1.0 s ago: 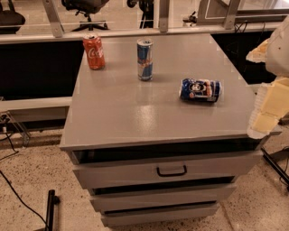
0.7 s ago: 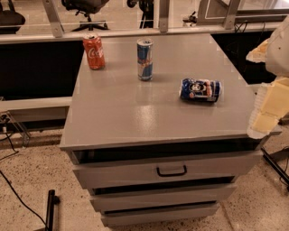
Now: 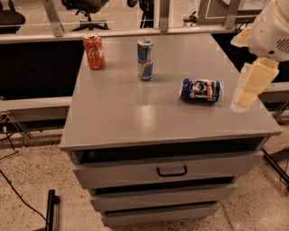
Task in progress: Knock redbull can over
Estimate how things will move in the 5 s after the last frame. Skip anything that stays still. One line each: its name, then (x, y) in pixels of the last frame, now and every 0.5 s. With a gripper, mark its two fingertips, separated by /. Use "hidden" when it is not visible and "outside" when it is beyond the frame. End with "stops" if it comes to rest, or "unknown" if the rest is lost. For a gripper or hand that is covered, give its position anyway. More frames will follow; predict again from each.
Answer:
slim blue and silver Red Bull can: (145, 60) (145, 60) (145, 60) (145, 60) (145, 60) (145, 60) (145, 60) (145, 60) (145, 60) (142, 57) (140, 54)
robot gripper with yellow fingers: (236, 109)/(232, 42) (221, 88)/(220, 28) (201, 71)/(206, 20) (196, 70)/(201, 20) (181, 67)/(186, 20) (168, 64)/(178, 22) (160, 63)/(173, 26) (153, 64)/(165, 29) (145, 63)/(156, 34) (140, 58)/(149, 37) (135, 53)/(143, 40)

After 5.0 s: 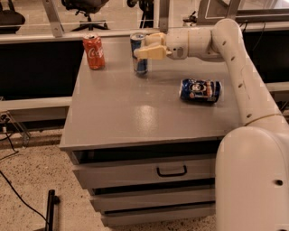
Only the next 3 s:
slim blue and silver Red Bull can: (140, 54) (145, 50) (150, 46) (153, 56) (155, 66) (153, 68) (152, 69)
robot gripper with yellow fingers: (135, 53)/(143, 40) (140, 51)/(144, 37) (144, 49)/(144, 33) (147, 61)/(146, 46) (150, 74)/(147, 60) (149, 75)/(145, 61) (147, 77)/(144, 63)

